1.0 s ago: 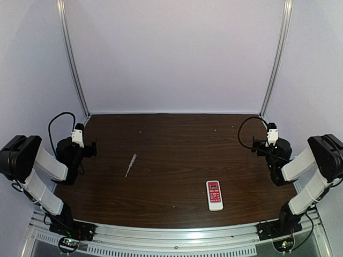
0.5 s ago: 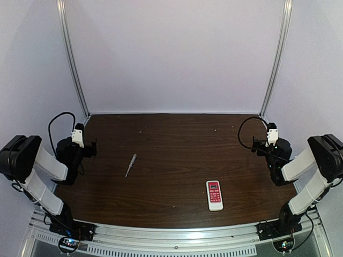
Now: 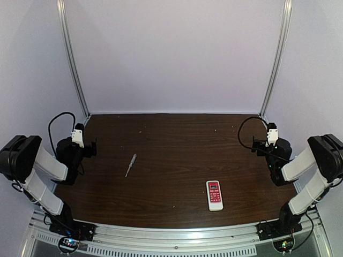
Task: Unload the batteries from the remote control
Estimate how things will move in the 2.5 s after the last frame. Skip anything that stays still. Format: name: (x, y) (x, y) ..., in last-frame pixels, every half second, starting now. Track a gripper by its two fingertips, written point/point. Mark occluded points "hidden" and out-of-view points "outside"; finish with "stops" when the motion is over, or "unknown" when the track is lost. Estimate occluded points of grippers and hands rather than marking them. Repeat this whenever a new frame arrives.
left gripper: (96, 139)/(96, 141) (96, 139)/(96, 141) (96, 139)/(96, 141) (91, 129)/(91, 132) (84, 129)/(85, 131) (93, 141)/(94, 143)
right gripper: (254, 137)/(254, 139) (254, 137)/(254, 139) (254, 137)/(254, 139) (261, 109)/(261, 111) (263, 109)/(262, 111) (255, 127)/(254, 129)

